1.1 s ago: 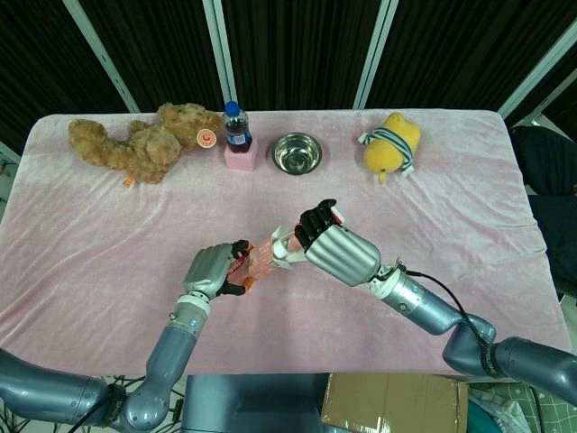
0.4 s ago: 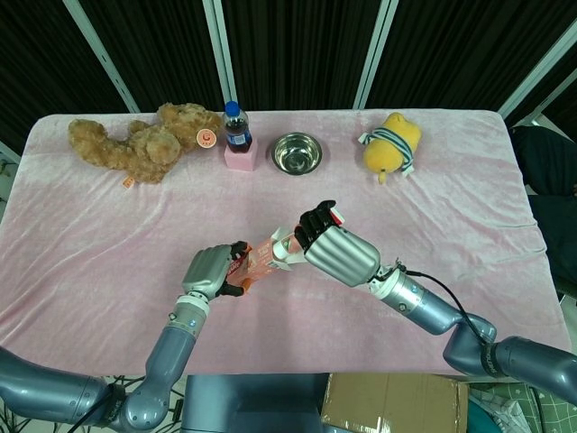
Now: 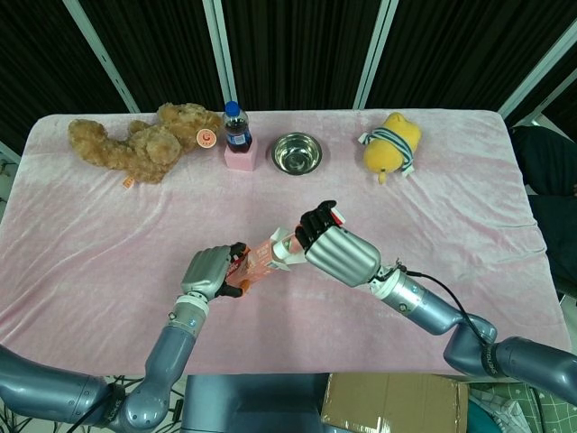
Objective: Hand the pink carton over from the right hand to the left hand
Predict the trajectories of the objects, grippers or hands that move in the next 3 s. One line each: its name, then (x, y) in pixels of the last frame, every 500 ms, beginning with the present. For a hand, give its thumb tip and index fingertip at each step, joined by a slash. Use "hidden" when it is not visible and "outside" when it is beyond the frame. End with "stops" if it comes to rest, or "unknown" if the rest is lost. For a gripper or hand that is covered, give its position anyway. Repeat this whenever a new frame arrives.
pink carton: (251, 265) (254, 264) (262, 262) (263, 253) (256, 243) (233, 246) (195, 262)
left robot hand: (247, 282)/(246, 248) (252, 282)/(250, 246) (260, 280)/(258, 244) (260, 269)/(259, 235) (253, 259)/(252, 227) (227, 260)/(229, 231) (183, 273)/(189, 247)
right robot hand: (314, 240)/(299, 229) (312, 242)/(298, 232) (307, 244)/(289, 235) (310, 241)/(287, 215) (326, 228)/(299, 188) (353, 219)/(324, 173) (384, 224)/(357, 176)

